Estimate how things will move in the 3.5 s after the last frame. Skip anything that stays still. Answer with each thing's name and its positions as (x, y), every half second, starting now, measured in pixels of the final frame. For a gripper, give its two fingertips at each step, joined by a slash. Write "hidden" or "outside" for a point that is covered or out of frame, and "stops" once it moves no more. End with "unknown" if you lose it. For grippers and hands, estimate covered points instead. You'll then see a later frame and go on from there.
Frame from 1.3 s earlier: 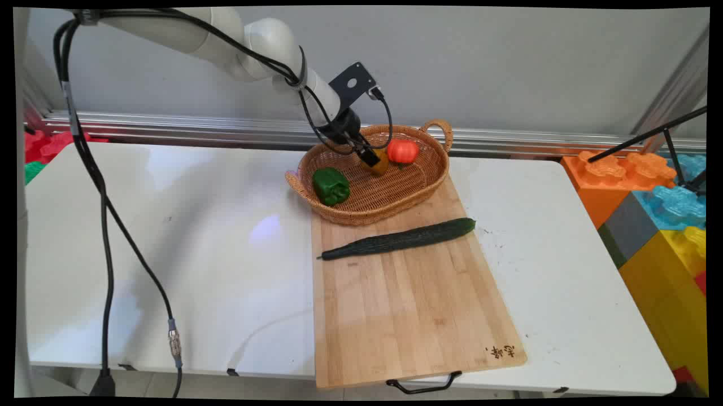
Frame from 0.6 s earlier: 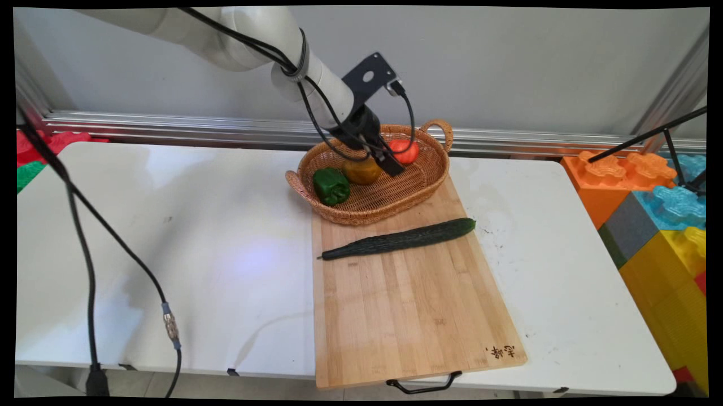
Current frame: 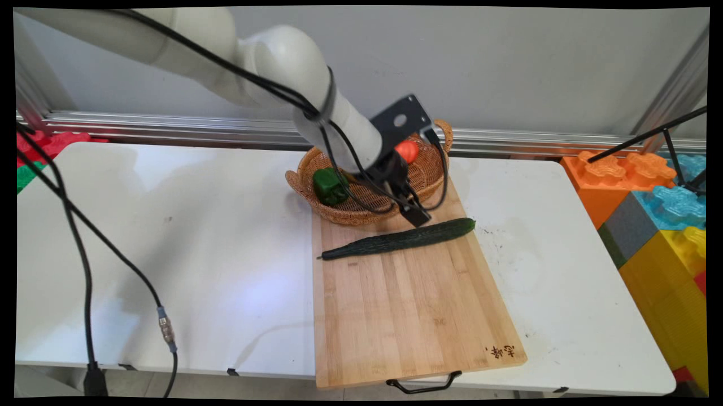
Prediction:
long dark green cucumber: (400, 239) (400, 239) (400, 239) (403, 243) (412, 239) (410, 213) (401, 178) (393, 150)
black robot gripper: (421, 223)/(412, 204) (438, 244)/(428, 223) (442, 250)/(432, 228) (444, 249)/(436, 232) (453, 243)/(445, 227) (451, 215)/(441, 200) (439, 173)/(430, 160) (430, 140)/(420, 129)

